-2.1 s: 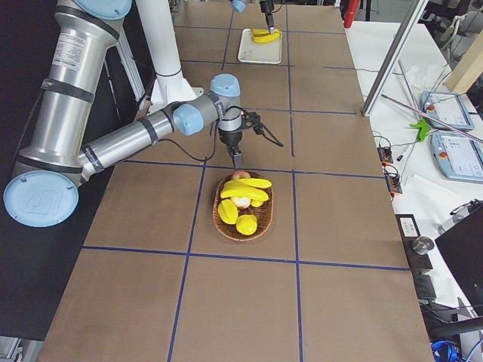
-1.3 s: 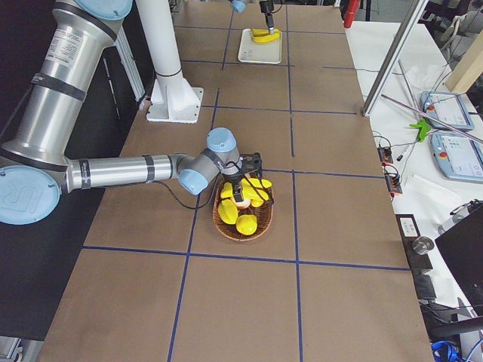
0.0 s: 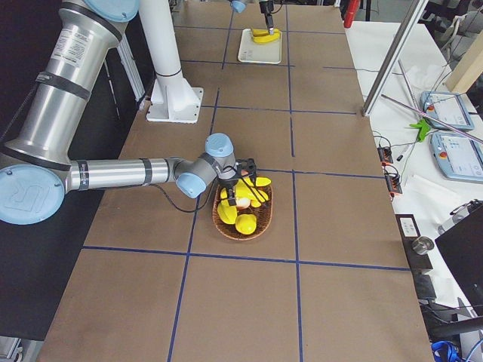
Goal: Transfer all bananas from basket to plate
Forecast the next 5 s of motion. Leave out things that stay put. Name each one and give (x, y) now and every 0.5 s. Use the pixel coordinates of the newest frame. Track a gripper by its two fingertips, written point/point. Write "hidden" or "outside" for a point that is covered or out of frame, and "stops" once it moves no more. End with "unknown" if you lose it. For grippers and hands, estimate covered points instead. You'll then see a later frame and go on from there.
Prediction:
yellow banana: (244, 193) (243, 192) (244, 188) (247, 177) (255, 155) (263, 125) (266, 100) (262, 82) (259, 71) stops
robot's left gripper: (266, 36)/(268, 38) (266, 36)/(268, 38) (266, 36)/(268, 38) (266, 36)/(268, 38) (267, 37)/(270, 38) (267, 46)/(271, 45) (263, 55)/(268, 52) (263, 60)/(268, 57) (262, 66)/(267, 61) (260, 69)/(266, 64) (260, 72)/(265, 68)
robot's right gripper: (232, 186)/(234, 203) (233, 188)/(234, 202) (234, 190)/(235, 198) (235, 175)/(236, 183) (244, 153)/(246, 162) (254, 122)/(256, 131) (254, 93)/(255, 102) (248, 75)/(249, 83) (248, 68)/(249, 76) (246, 66)/(247, 74) (246, 64)/(247, 72)

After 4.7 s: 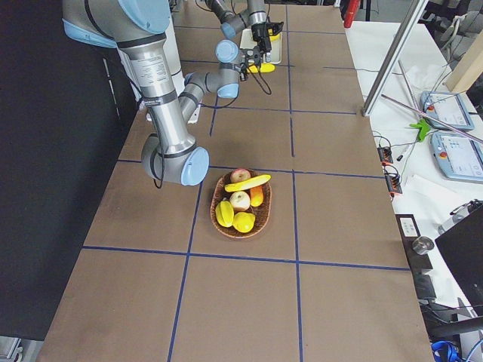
yellow banana: (258, 69) (258, 68) (257, 67) (257, 68) (257, 68) (258, 68) (258, 68) (258, 61) (257, 54) (257, 48) (263, 40)
robot's left gripper: (260, 70)/(266, 65) (259, 72)/(264, 69) (257, 74)/(262, 70) (256, 75)/(260, 72) (257, 75)/(259, 73) (257, 75)/(260, 74) (258, 76)/(261, 74) (262, 76)/(265, 75) (262, 63)/(266, 64) (261, 51)/(265, 52) (266, 39)/(269, 40)
robot's right gripper: (246, 65)/(247, 73) (246, 64)/(247, 72) (246, 64)/(246, 72) (246, 65)/(247, 72) (246, 65)/(247, 73) (245, 60)/(247, 77) (246, 59)/(248, 78) (253, 64)/(253, 83) (256, 82)/(256, 102) (250, 111)/(251, 131) (251, 135)/(255, 153)

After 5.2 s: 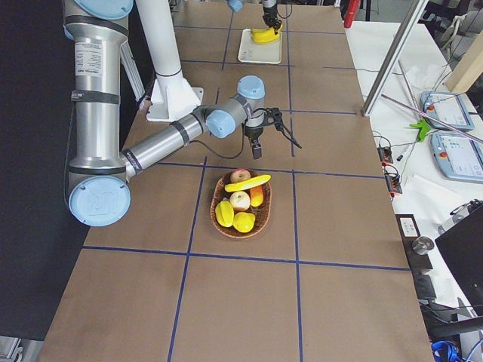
robot's left gripper: (268, 36)/(272, 38) (268, 41)/(271, 43) (267, 43)/(271, 44) (265, 43)/(271, 45) (267, 30)/(277, 32) (267, 25)/(275, 24) (265, 27)/(273, 27) stops
robot's right gripper: (251, 140)/(256, 158) (251, 143)/(257, 160) (251, 143)/(257, 160) (251, 142)/(257, 159) (251, 142)/(257, 159) (247, 148)/(253, 166) (248, 153)/(252, 172) (245, 155)/(250, 174) (240, 162)/(246, 179) (242, 174)/(250, 191) (253, 171)/(258, 187)

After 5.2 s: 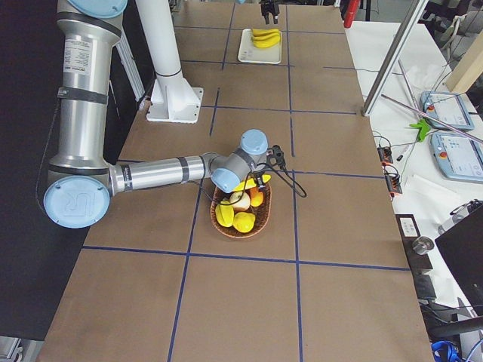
yellow banana: (248, 183) (248, 183) (248, 183) (248, 180) (249, 174) (250, 167) (261, 137) (268, 108) (264, 91) (260, 74) (257, 71)
robot's left gripper: (264, 28)/(272, 28) (264, 28)/(272, 28) (264, 28)/(272, 27) (264, 28)/(272, 27) (264, 28)/(272, 28) (263, 30)/(270, 30) (263, 34)/(268, 31) (262, 45)/(266, 40) (261, 56)/(265, 51) (262, 62)/(267, 57) (262, 67)/(267, 63)
robot's right gripper: (253, 172)/(259, 188) (250, 173)/(256, 188) (246, 177)/(251, 192) (246, 179)/(249, 188) (245, 173)/(248, 182) (247, 164)/(250, 173) (259, 135)/(262, 144) (264, 103)/(265, 112) (261, 81)/(262, 89) (255, 72)/(256, 80) (254, 68)/(255, 76)

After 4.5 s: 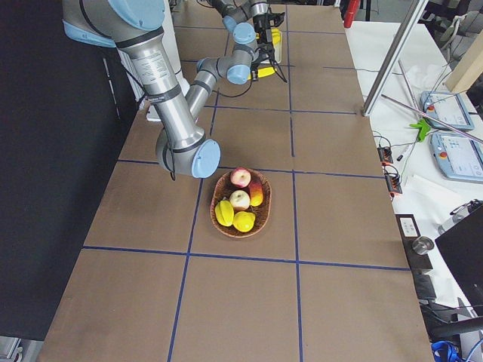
yellow banana: (260, 73) (257, 70) (255, 68) (254, 66) (254, 66) (254, 66) (254, 66) (256, 64) (258, 60) (259, 55) (259, 44)
robot's left gripper: (262, 62)/(267, 57) (262, 67)/(266, 63) (259, 71)/(264, 67) (258, 73)/(263, 70) (258, 74)/(262, 71) (259, 74)/(261, 72) (259, 73)/(261, 72) (263, 73)/(265, 72) (268, 70)/(271, 70) (267, 57)/(270, 59) (264, 45)/(267, 47)
robot's right gripper: (255, 72)/(256, 80) (254, 68)/(255, 76) (252, 65)/(253, 73) (252, 65)/(253, 72) (251, 65)/(252, 72) (251, 64)/(252, 72) (250, 58)/(252, 74) (249, 57)/(251, 75) (254, 71)/(254, 90) (257, 101)/(259, 120) (257, 135)/(263, 153)

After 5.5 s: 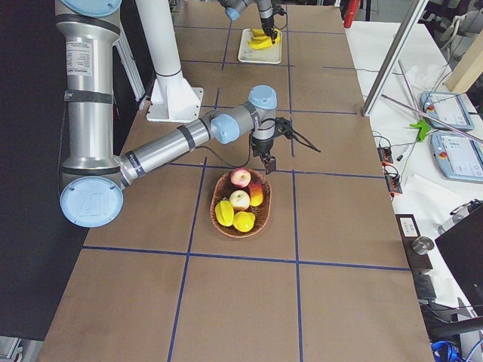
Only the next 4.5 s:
yellow banana: (263, 44) (270, 45) stops
robot's left gripper: (267, 44)/(270, 47) (273, 42)/(276, 44) (271, 36)/(279, 40) (271, 23)/(277, 27) (271, 9)/(271, 15) outside/(264, 6) outside stops
robot's right gripper: (256, 157)/(267, 173) (256, 163)/(268, 179) (256, 163)/(268, 180) (256, 166)/(267, 183) (254, 180)/(265, 199) (255, 197)/(266, 218) (248, 217)/(256, 241) (240, 224)/(244, 250) stops

